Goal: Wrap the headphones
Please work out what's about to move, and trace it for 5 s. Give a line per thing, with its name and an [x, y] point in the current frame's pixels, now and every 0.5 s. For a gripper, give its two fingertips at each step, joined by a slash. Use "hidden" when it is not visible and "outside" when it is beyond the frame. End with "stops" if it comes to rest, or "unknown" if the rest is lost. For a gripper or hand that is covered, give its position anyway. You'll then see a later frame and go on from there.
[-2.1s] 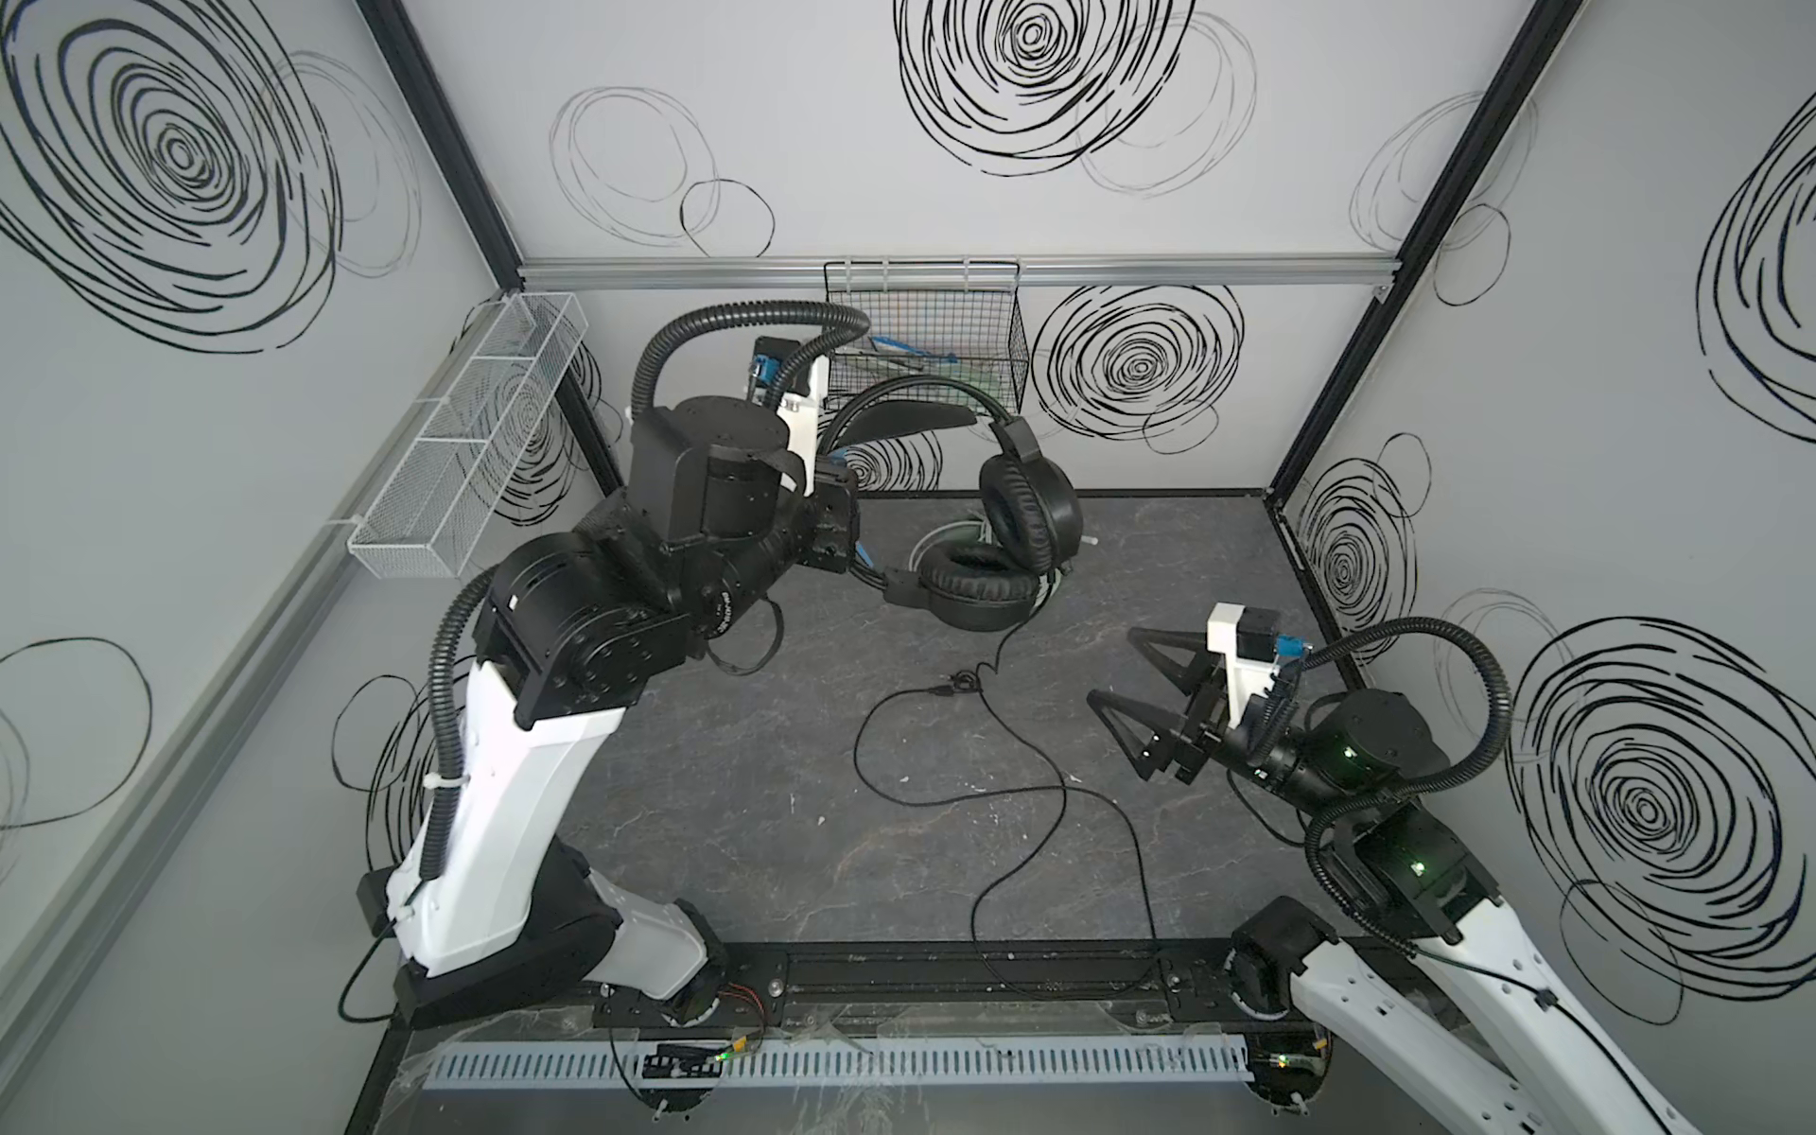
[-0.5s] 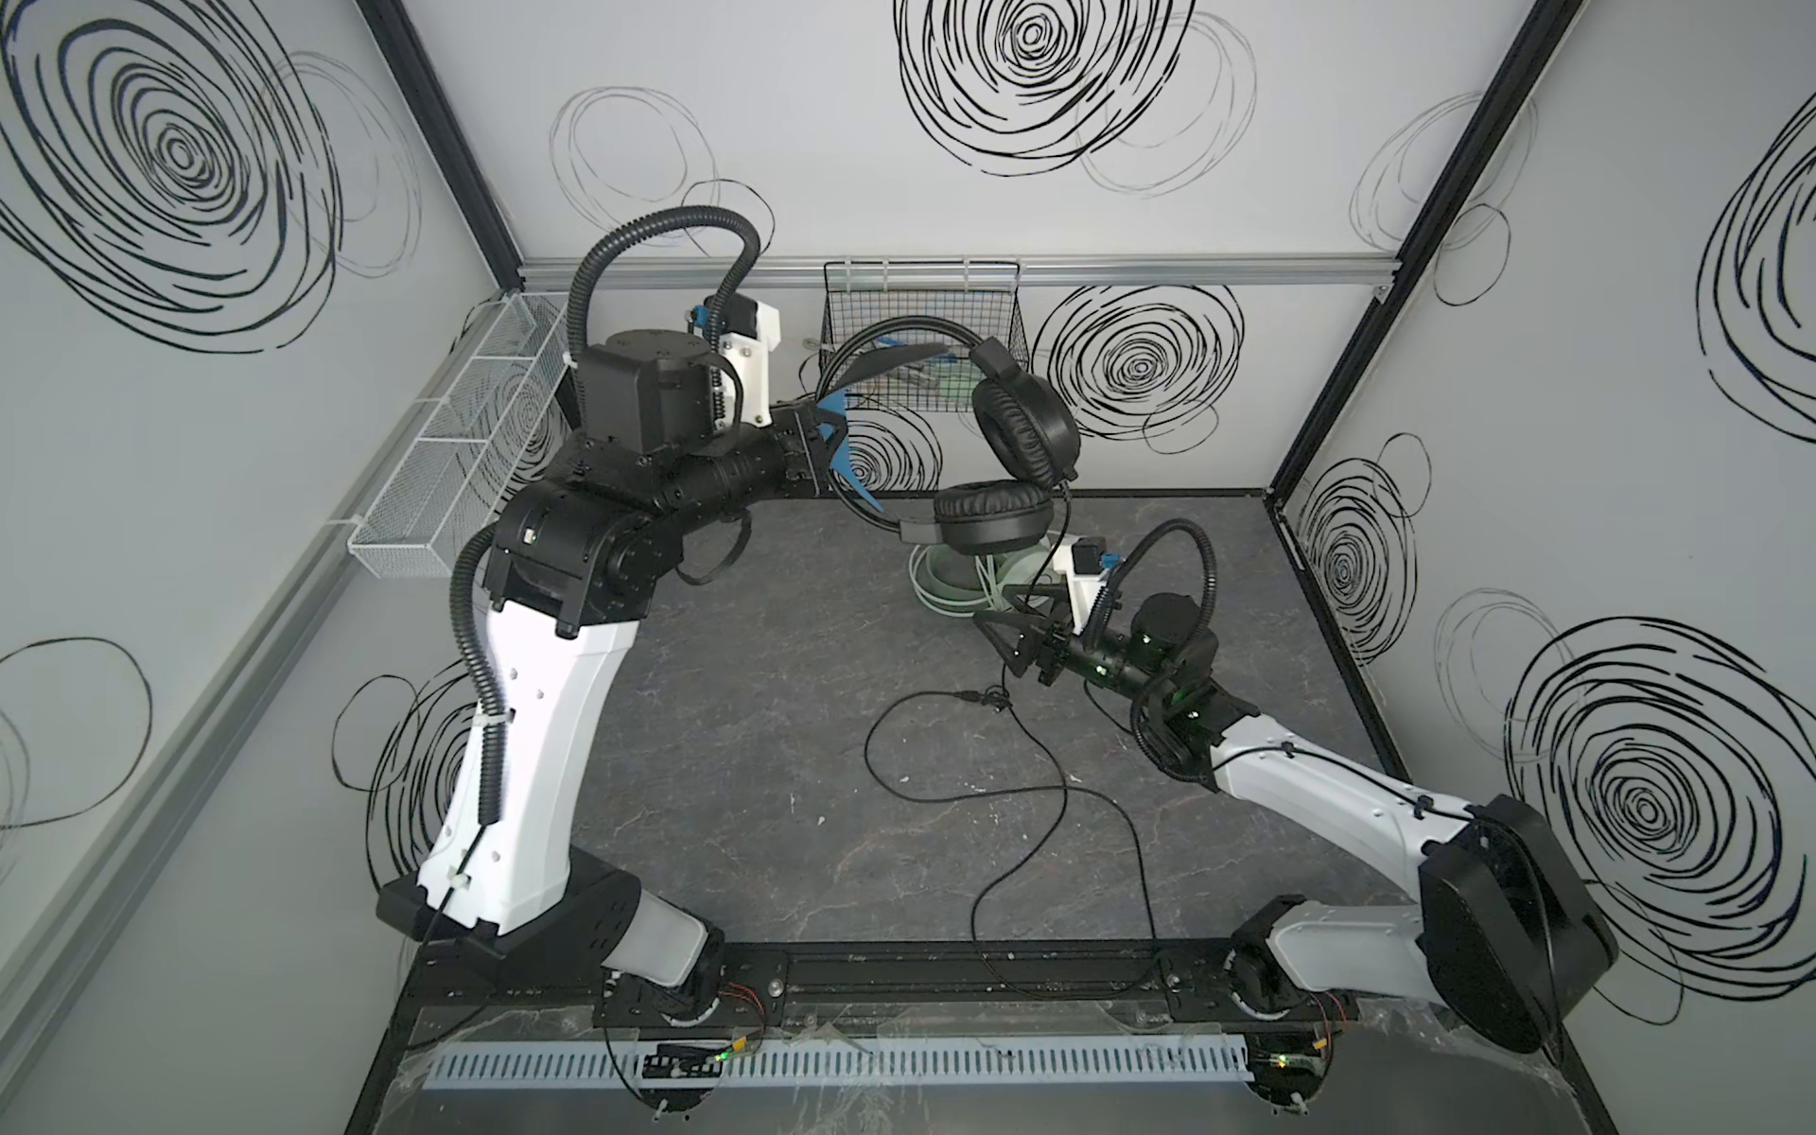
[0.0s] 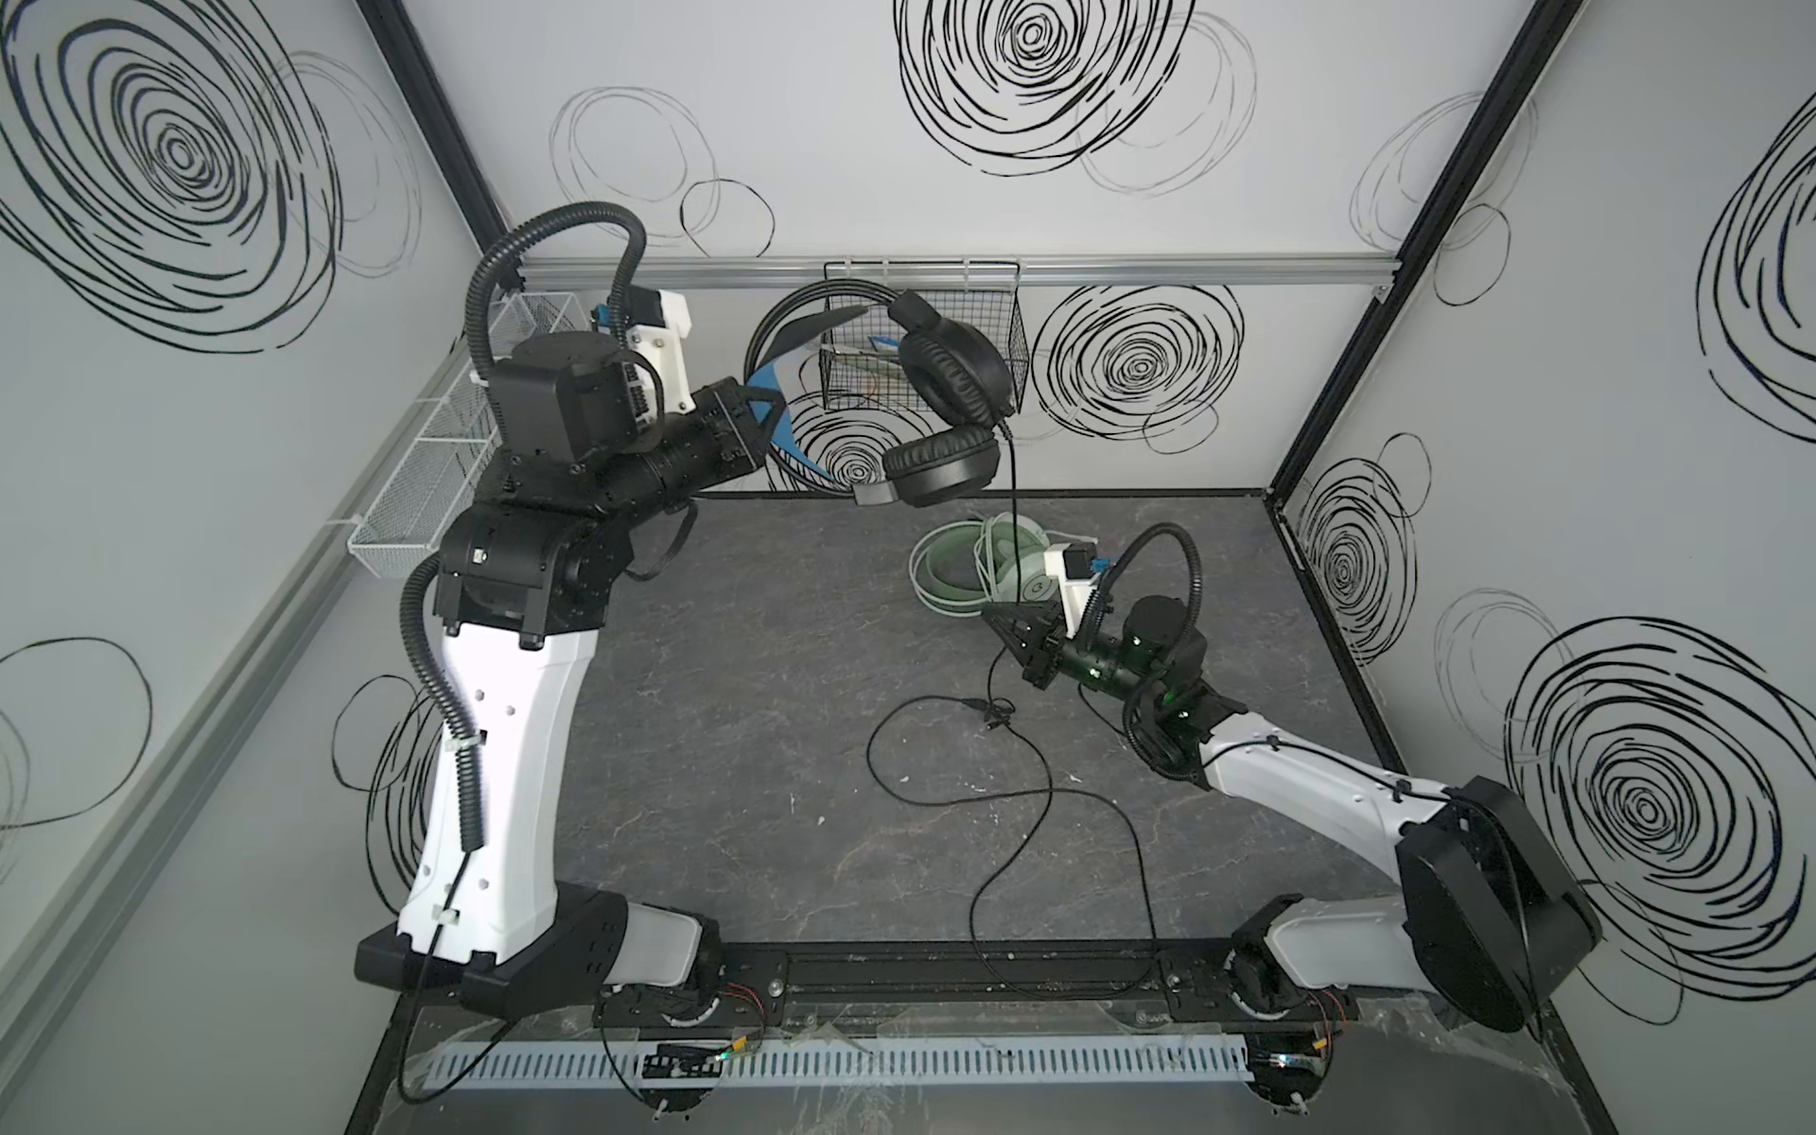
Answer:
black and blue wired headphones: [894, 397] [823, 406] [866, 497] [936, 598] [1007, 700] [1053, 760] [1039, 699] [1014, 615] [1002, 562] [990, 509] [961, 469]
robot's left gripper: [780, 400]/[782, 399] [713, 433]/[715, 432] [756, 487]/[759, 487] [897, 556]/[899, 558] [953, 631]/[955, 632] [969, 661]/[971, 663] [946, 629]/[948, 630] [908, 522]/[910, 523] [900, 485]/[902, 486] [853, 451]/[855, 451] [833, 450]/[835, 450]
robot's right gripper: [983, 610]/[985, 609] [1034, 604]/[1035, 603] [1141, 544]/[1143, 542] [1111, 536]/[1113, 535] [1089, 560]/[1103, 542] [1094, 556]/[1117, 534] [1133, 560]/[1211, 502] [1139, 668]/[1197, 599] [1108, 700]/[1150, 626] [1122, 713]/[1166, 646] [1064, 705]/[1102, 655]

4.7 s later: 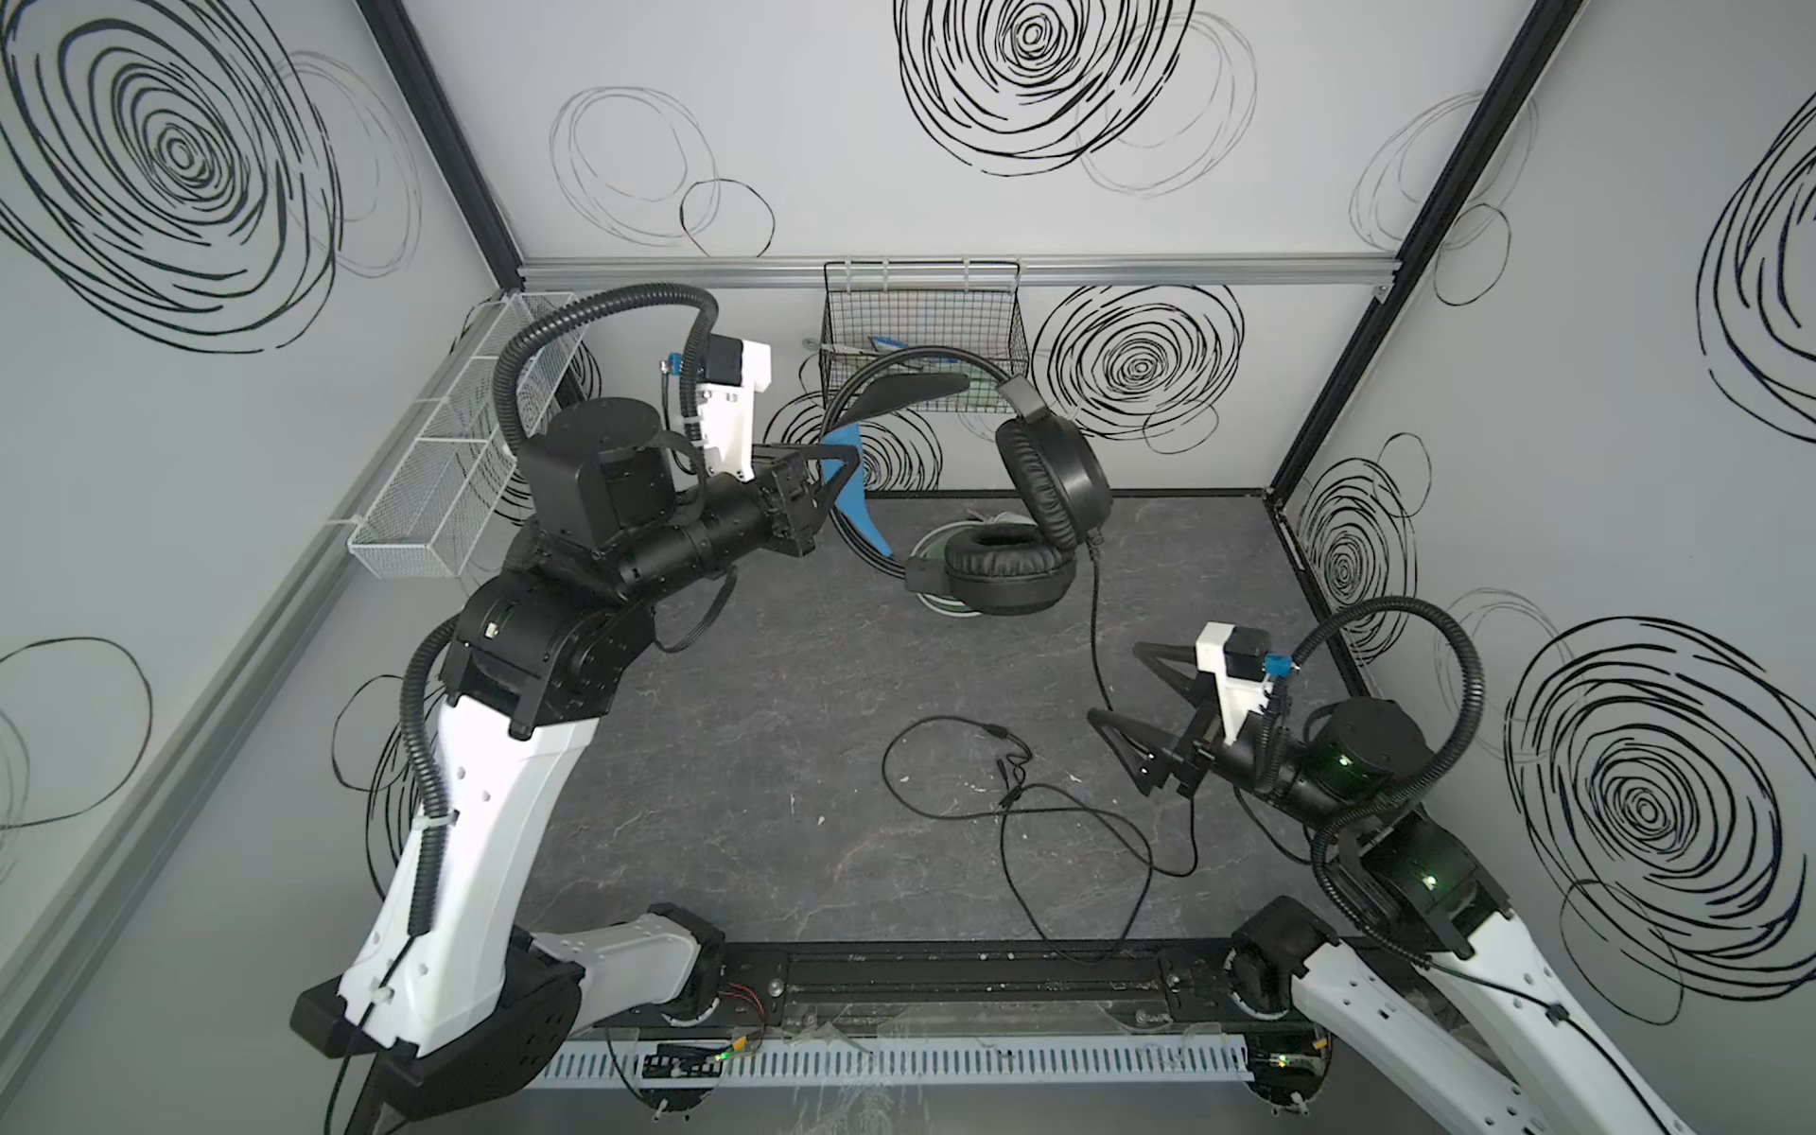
black and blue wired headphones: [985, 488] [946, 456] [891, 431] [905, 505] [1007, 647] [1054, 720] [1098, 742] [1130, 729] [1159, 698] [1184, 627] [1185, 543]
robot's left gripper: [854, 455]/[857, 455] [824, 440]/[826, 440] [772, 440]/[774, 439] [796, 488]/[799, 488] [912, 579]/[914, 580] [956, 637]/[958, 639] [998, 649]/[1000, 650] [1021, 629]/[1022, 630] [1033, 598]/[1034, 599] [1033, 540]/[1033, 540] [1017, 463]/[1018, 464]
robot's right gripper: [1089, 708]/[1133, 648] [1066, 715]/[1092, 679] [1098, 676]/[1099, 676] [1185, 546]/[1186, 545] [1097, 525]/[1098, 524] [1090, 523]/[1101, 510] [1110, 513]/[1136, 488] [1120, 510]/[1157, 479] [1134, 517]/[1178, 480] [1106, 539]/[1139, 508] [1095, 573]/[1112, 558]

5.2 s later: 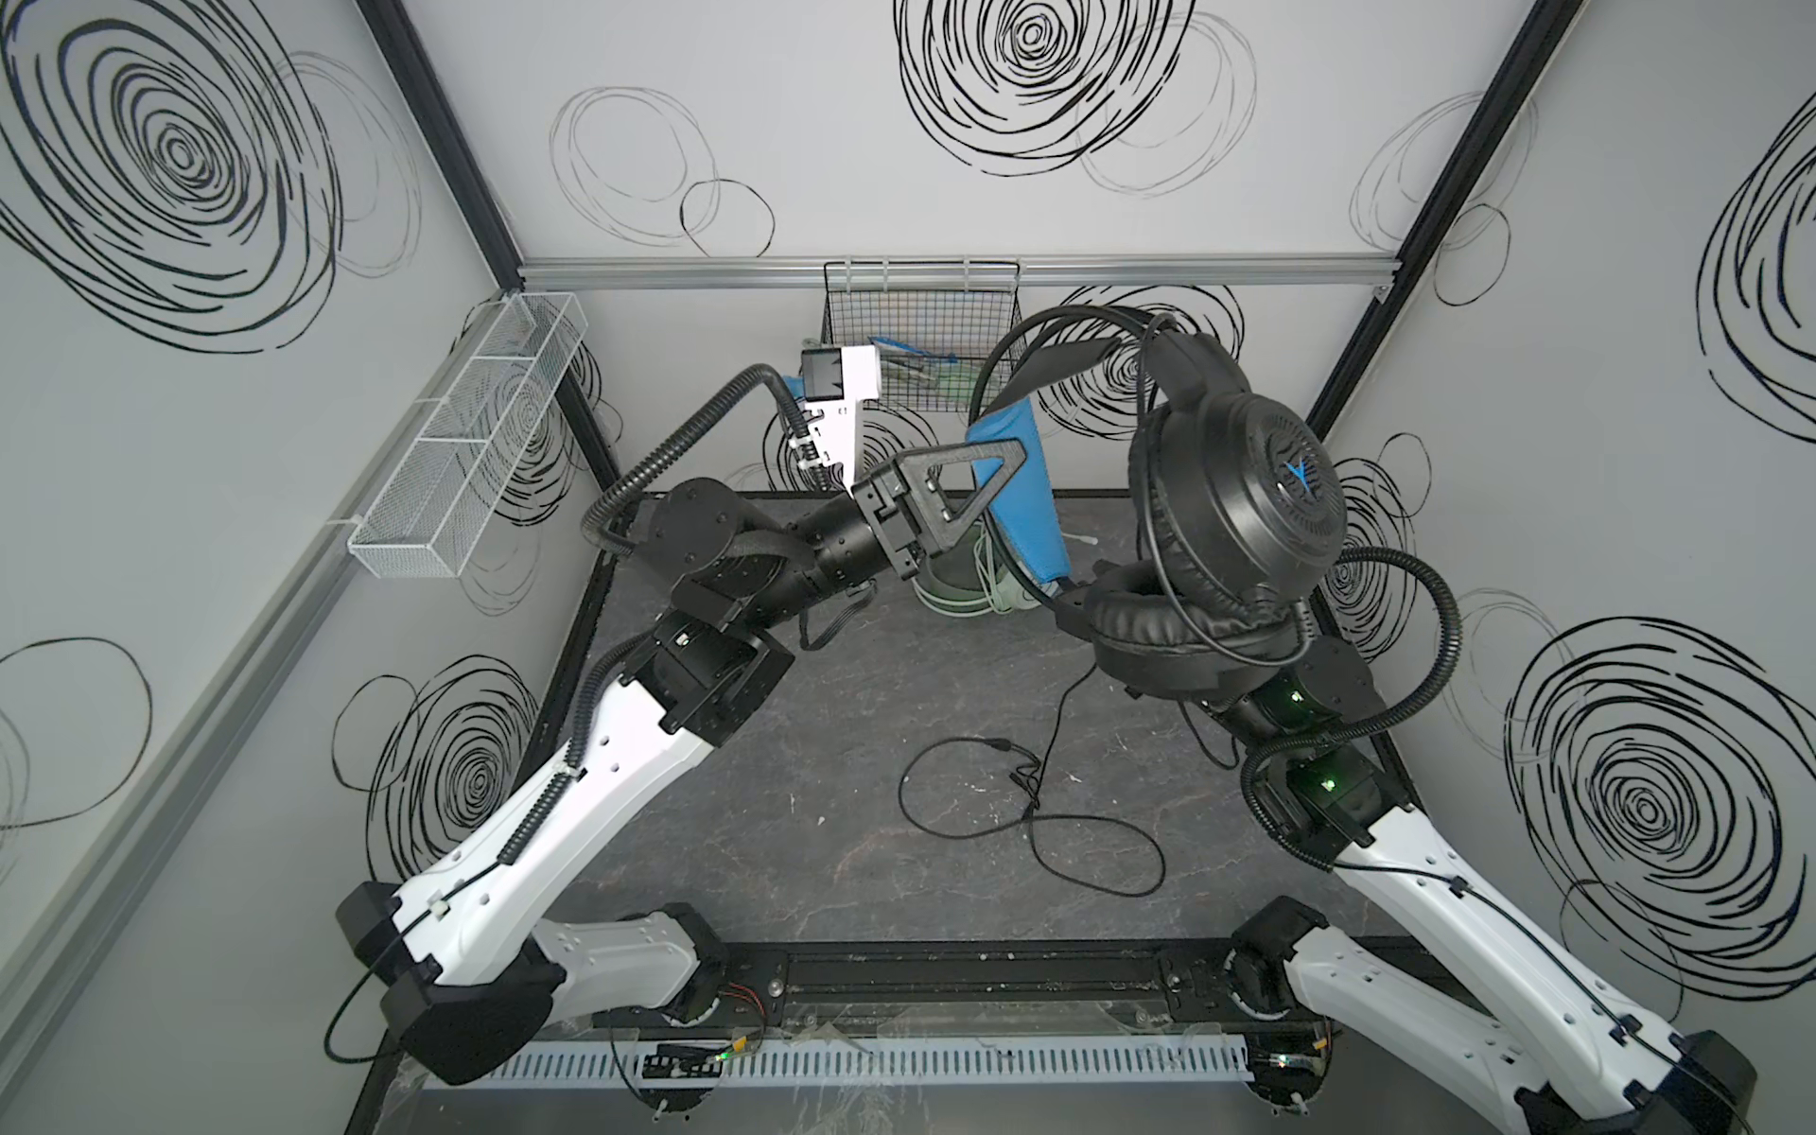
black and blue wired headphones: [1180, 511] [1170, 471] [1163, 448] [1108, 396] [1060, 373] [1040, 463] [1020, 552] [1008, 634] [1027, 681] [1044, 715] [1121, 641]
robot's left gripper: [1019, 448]/[1020, 448] [1005, 427]/[1006, 427] [998, 418]/[999, 417] [977, 403]/[978, 403] [883, 383]/[885, 382] [874, 448]/[876, 446] [895, 514]/[898, 514] [940, 593]/[942, 594] [942, 603]/[944, 604] [955, 626]/[957, 627] [993, 557]/[995, 558]
robot's right gripper: [1080, 581]/[1098, 564] [1059, 591]/[1076, 573] [1030, 614]/[1043, 600] [1014, 661]/[1015, 659] [1003, 698]/[1003, 697] [991, 729]/[992, 727] [1009, 674]/[1009, 672] [1083, 616]/[1083, 615] [1139, 552]/[1150, 543] [1189, 510]/[1208, 503] [1155, 508]/[1170, 503]

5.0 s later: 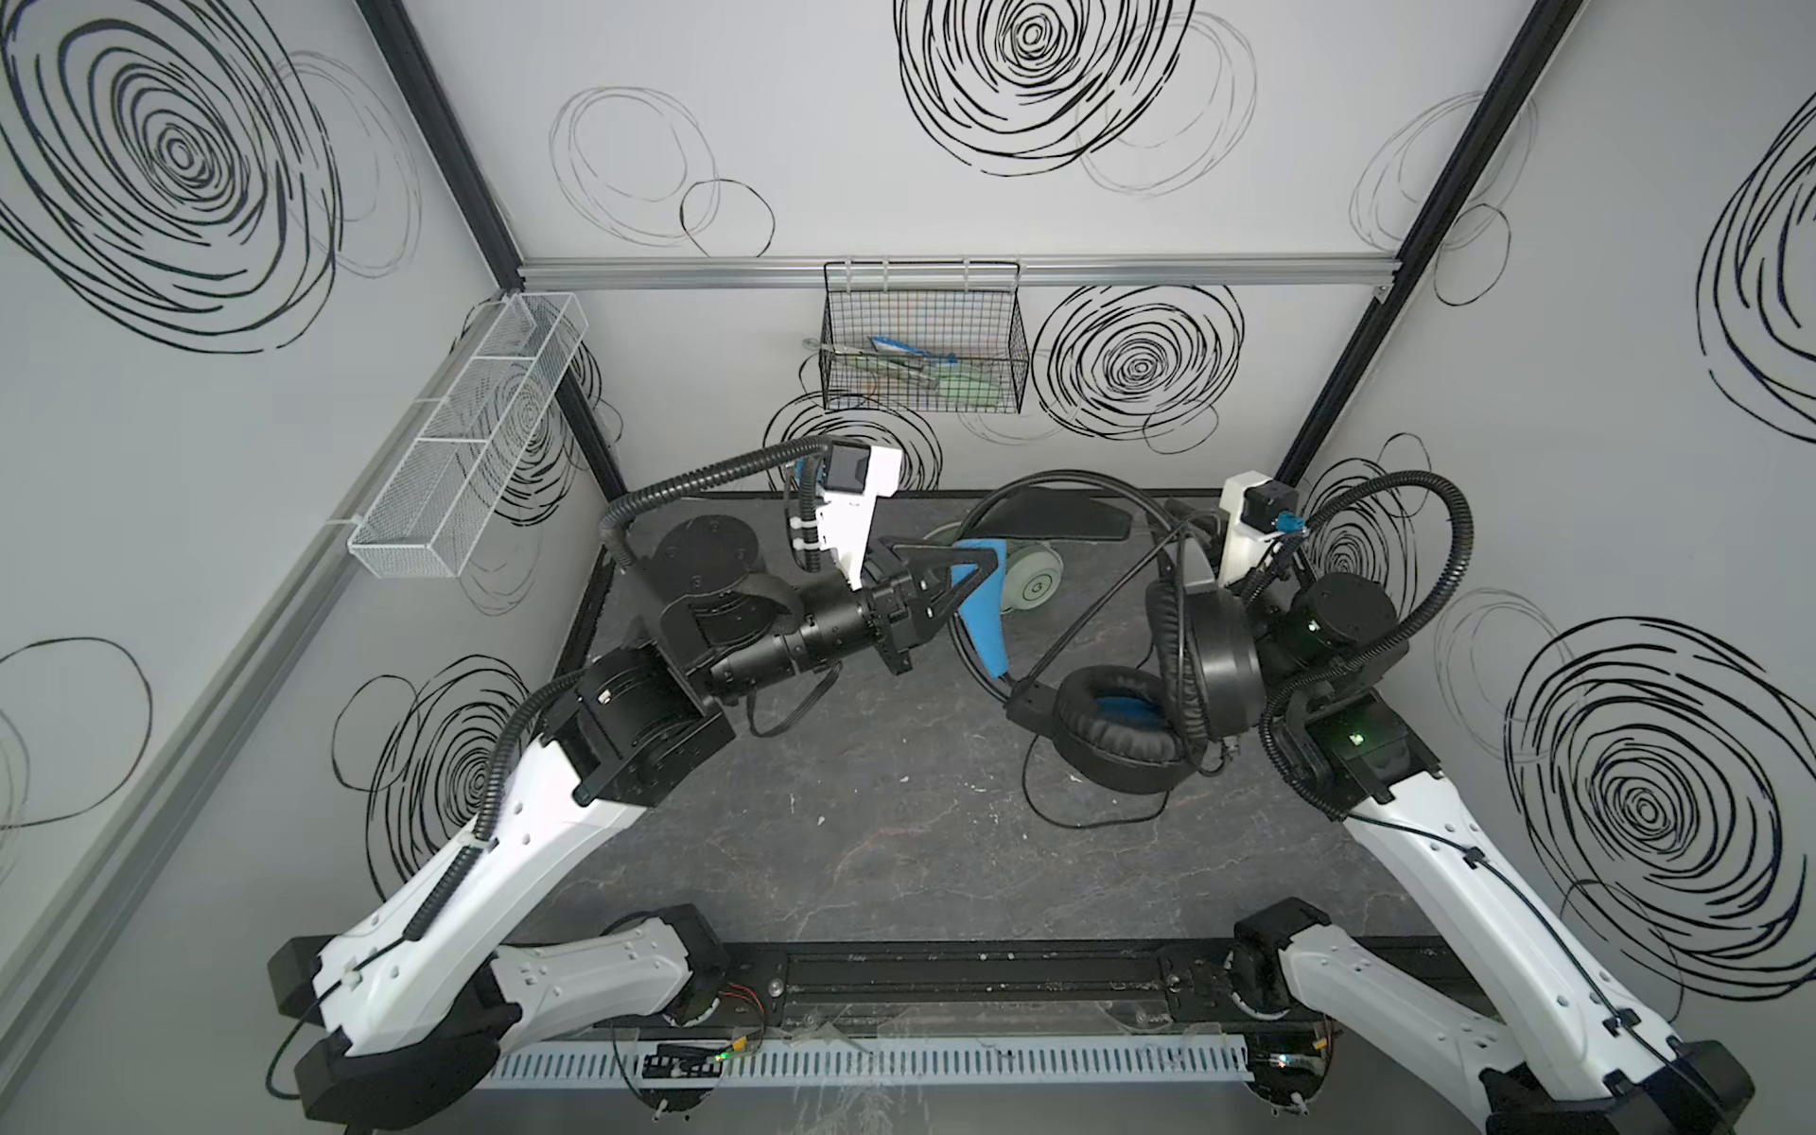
black and blue wired headphones: [1121, 641] [1111, 537] [1101, 433] [1073, 355] [1016, 426] [1021, 539] [1009, 612] [1010, 670] [1031, 685] [1073, 646] [1161, 573]
robot's left gripper: [993, 557]/[995, 558] [1041, 476]/[1043, 476] [1036, 417]/[1038, 418] [927, 362]/[929, 361] [901, 408]/[903, 407] [933, 490]/[935, 491] [952, 525]/[955, 526] [953, 570]/[955, 572] [956, 612]/[958, 613] [972, 557]/[974, 558] [1025, 486]/[1026, 487]
robot's right gripper: [1155, 508]/[1170, 503] [1097, 544]/[1108, 537] [1030, 582]/[1037, 574] [990, 665]/[991, 664] [941, 718]/[941, 717] [981, 639]/[982, 638] [1029, 588]/[1030, 586] [1086, 557]/[1092, 549] [1137, 501]/[1154, 491] [1152, 479]/[1173, 472] [1124, 496]/[1144, 488]

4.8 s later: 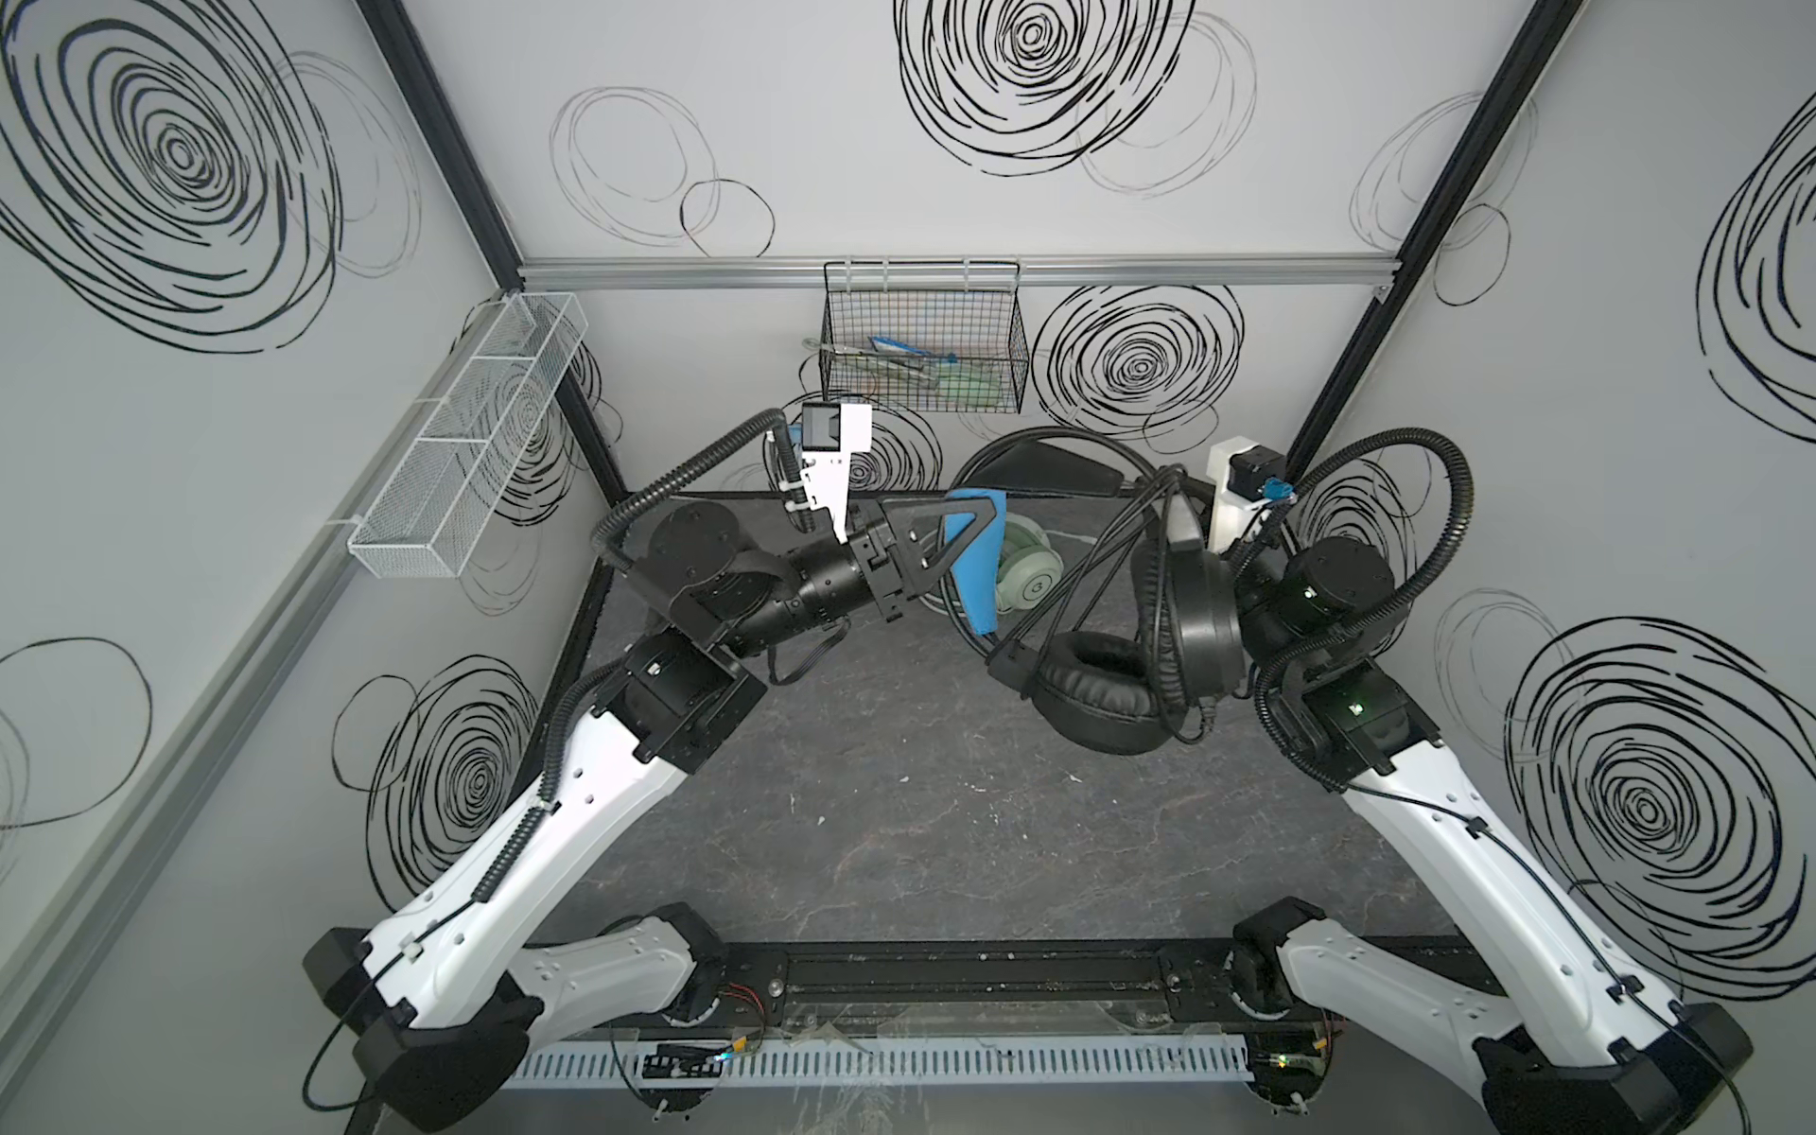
black and blue wired headphones: [1112, 596] [1234, 539] [1186, 404] [1117, 327] [1040, 388] [1004, 509] [982, 595] [988, 644] [993, 669] [982, 634] [993, 582]
robot's left gripper: [990, 506]/[991, 506] [1068, 442]/[1068, 443] [1062, 374]/[1063, 374] [965, 320]/[967, 319] [906, 375]/[908, 374] [922, 474]/[924, 475] [917, 524]/[920, 525] [927, 566]/[929, 567] [931, 589]/[933, 590] [900, 560]/[903, 560] [907, 519]/[909, 519]
robot's right gripper: [1141, 479]/[1162, 471] [1101, 513]/[1119, 503] [1040, 560]/[1053, 549] [1013, 599]/[1015, 598] [975, 655]/[976, 654] [1010, 600]/[1013, 597] [1045, 570]/[1050, 563] [1126, 509]/[1140, 496] [1162, 475]/[1193, 458] [1185, 581]/[1257, 530] [1099, 667]/[1151, 617]

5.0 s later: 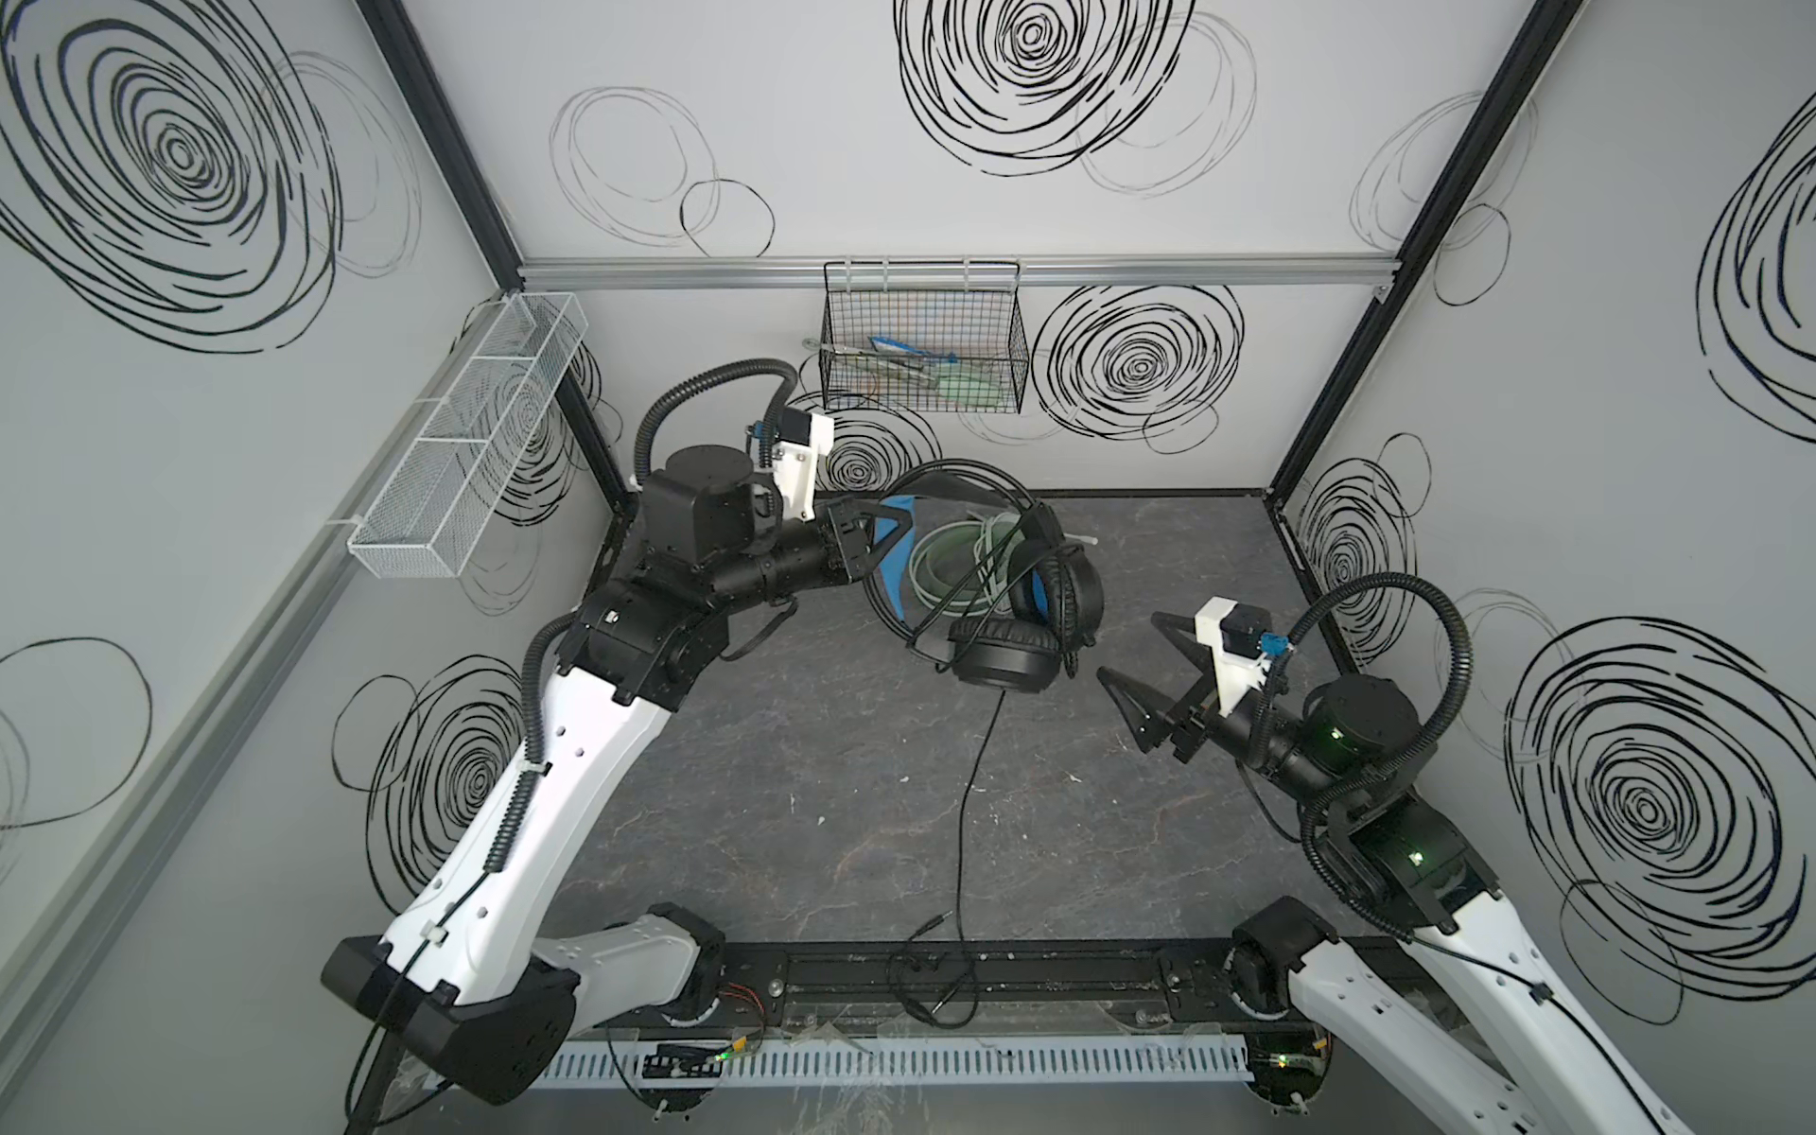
black and blue wired headphones: [993, 582] [1007, 562] [1016, 544] [1017, 531] [1021, 523] [1018, 507] [1022, 509] [1021, 569] [1011, 656] [1014, 707] [1018, 687]
robot's left gripper: [907, 520]/[909, 519] [919, 489]/[920, 488] [919, 482]/[920, 481] [921, 470]/[923, 469] [923, 469]/[925, 469] [913, 455]/[915, 454] [926, 467]/[927, 466] [955, 513]/[957, 513] [953, 591]/[954, 591] [959, 642]/[960, 642] [947, 622]/[949, 622]
robot's right gripper: [1099, 667]/[1151, 617] [1058, 641]/[1100, 594] [1088, 645]/[1136, 597] [1077, 661]/[1115, 606] [1069, 599]/[1069, 599] [1113, 578]/[1114, 578] [1025, 630]/[1026, 629] [1038, 550]/[1038, 549] [1088, 491]/[1089, 490] [1080, 470]/[1081, 469] [1154, 436]/[1154, 435]

